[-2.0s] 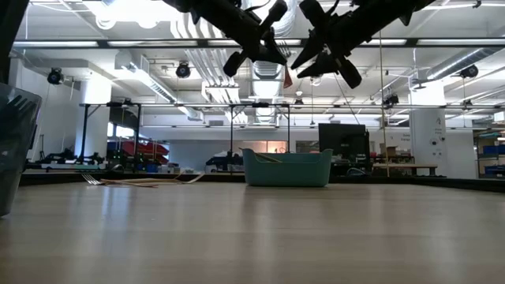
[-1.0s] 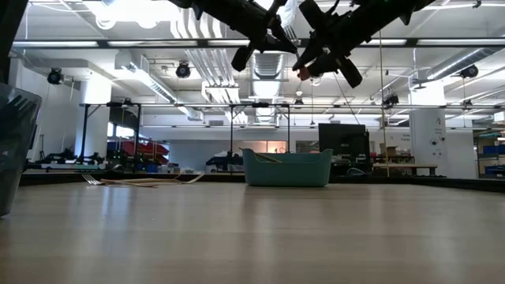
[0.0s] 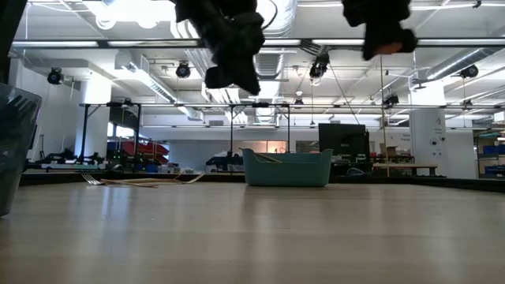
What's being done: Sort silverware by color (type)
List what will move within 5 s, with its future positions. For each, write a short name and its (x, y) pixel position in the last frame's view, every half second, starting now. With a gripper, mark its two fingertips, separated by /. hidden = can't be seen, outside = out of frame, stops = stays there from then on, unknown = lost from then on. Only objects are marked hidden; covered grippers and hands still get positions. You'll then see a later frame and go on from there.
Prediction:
robot's left gripper: (259, 91)/(260, 89) (223, 103)/(223, 101) (217, 104)/(217, 103) (207, 106)/(206, 105) (206, 106)/(206, 105) (201, 107)/(201, 106) (174, 109)/(173, 108) (143, 144)/(142, 144) (125, 169)/(124, 169) (121, 181)/(120, 181) (124, 185)/(116, 187)
robot's right gripper: (364, 59)/(364, 59) outside outside outside outside outside outside outside outside outside outside

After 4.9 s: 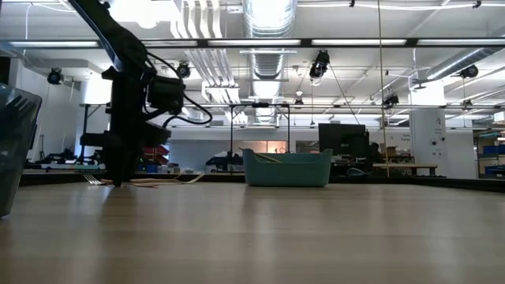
metal fork with red handle: (118, 183) (115, 182) (120, 172) (197, 136) (263, 79) (282, 72) (292, 65) (295, 65) (297, 65) stops
robot's left gripper: (123, 184)/(117, 185) (112, 193)/(111, 193) (129, 175)/(129, 175) (196, 140)/(196, 140) (276, 61)/(276, 61) (290, 68)/(290, 68) (296, 58)/(296, 58) (294, 60)/(294, 60) (294, 59)/(294, 59) (296, 56)/(296, 55) (298, 53)/(298, 53)
robot's right gripper: outside outside outside (427, 5)/(435, 19) (379, 27)/(390, 37) (338, 21)/(347, 30) (307, 43)/(317, 51) (298, 49)/(307, 57) (296, 39)/(304, 48) (292, 37)/(301, 47) (289, 41)/(294, 47)

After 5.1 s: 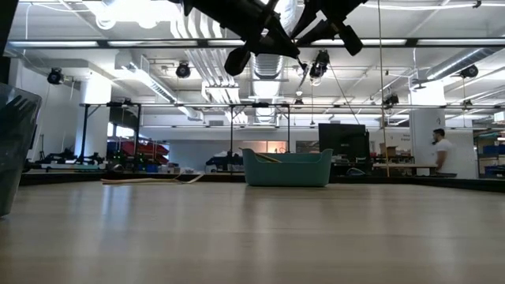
metal fork with red handle: (301, 63) (312, 54) (360, 33) (395, 17) hidden hidden hidden hidden hidden hidden hidden
robot's left gripper: (298, 53)/(298, 53) (298, 53)/(298, 53) (301, 43)/(305, 35) (278, 65)/(283, 52) (274, 69)/(279, 56) (271, 69)/(277, 55) (234, 90)/(240, 78) (192, 125)/(195, 123) (159, 155)/(162, 156) (157, 175)/(160, 177) (165, 177)/(169, 180)
robot's right gripper: (289, 43)/(293, 47) (292, 48)/(292, 48) (302, 51)/(302, 51) (388, 8)/(388, 8) outside outside outside outside (419, 73)/(419, 83) (372, 94)/(375, 100) (373, 94)/(373, 101)

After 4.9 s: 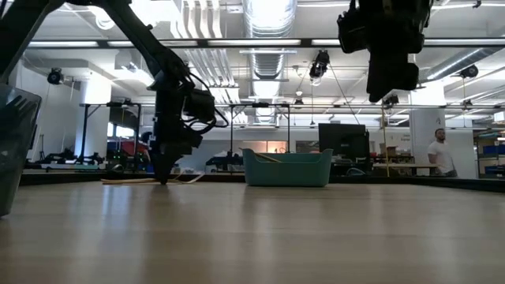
metal utensil with tan handle: (156, 181) (156, 181) (156, 181) (158, 174) (224, 131) (268, 121) (278, 142) (277, 153) (279, 165) stops
teal plastic bin: (287, 168) (287, 168) (287, 168) (287, 168) (287, 168) (286, 168) (281, 168) (275, 168) stops
robot's left gripper: (158, 181)/(161, 183) (161, 179)/(166, 181) (154, 184)/(157, 184) (157, 177)/(157, 177) (224, 127)/(224, 127) (277, 110)/(277, 110) (277, 142)/(277, 142) (278, 146)/(279, 145) (259, 138)/(261, 134) (220, 143)/(222, 142) (188, 137)/(190, 135)
robot's right gripper: (372, 94)/(374, 101) (375, 98)/(375, 104) (374, 98)/(374, 103) (377, 99)/(377, 104) (377, 100)/(377, 106) (388, 100)/(388, 105) (402, 98)/(401, 103) (405, 99)/(404, 104) (405, 98)/(404, 103) (411, 98)/(410, 104) (404, 101)/(404, 106)

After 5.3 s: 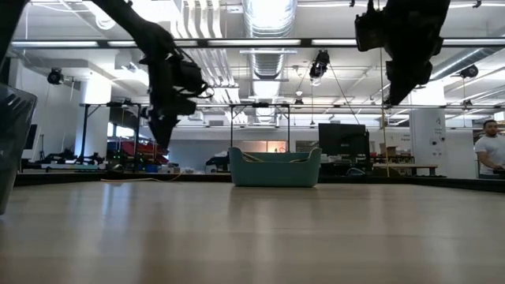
robot's left gripper: (164, 147)/(166, 147) (139, 158)/(141, 160) (135, 169)/(138, 172) (137, 168)/(140, 170) (142, 167)/(145, 168) (156, 163)/(159, 164) (158, 165)/(159, 166) (149, 168)/(150, 170) (156, 169)/(155, 170) stops
robot's right gripper: (396, 99)/(396, 104) (386, 97)/(387, 101) (384, 98)/(384, 102) (382, 98)/(383, 102) (382, 98)/(383, 102) (381, 99)/(381, 103) (380, 99)/(380, 102) (376, 99)/(377, 102) (379, 102)/(379, 106) (382, 114)/(382, 117) (384, 117)/(384, 119)

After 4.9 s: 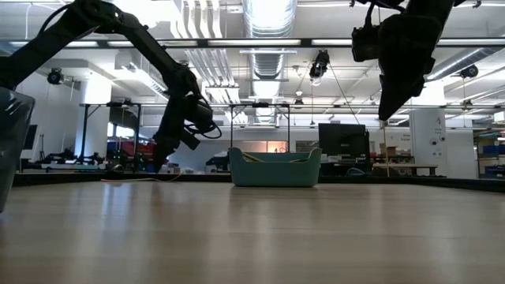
translucent grey bin: (11, 147) hidden hidden hidden hidden hidden hidden (23, 145) (35, 141) (45, 138) (45, 138)
robot's left gripper: (155, 170)/(155, 171) (150, 174)/(150, 173) (158, 170)/(159, 169) (158, 149)/(160, 148) (105, 158)/(109, 159) (116, 168)/(119, 168) (142, 169)/(144, 169) (165, 165)/(166, 164) (138, 150)/(139, 151) (125, 160)/(126, 160) (118, 170)/(118, 170)
robot's right gripper: (384, 116)/(384, 119) (383, 116)/(384, 119) (381, 115)/(381, 118) (382, 117)/(383, 120) (397, 135)/(398, 137) stops

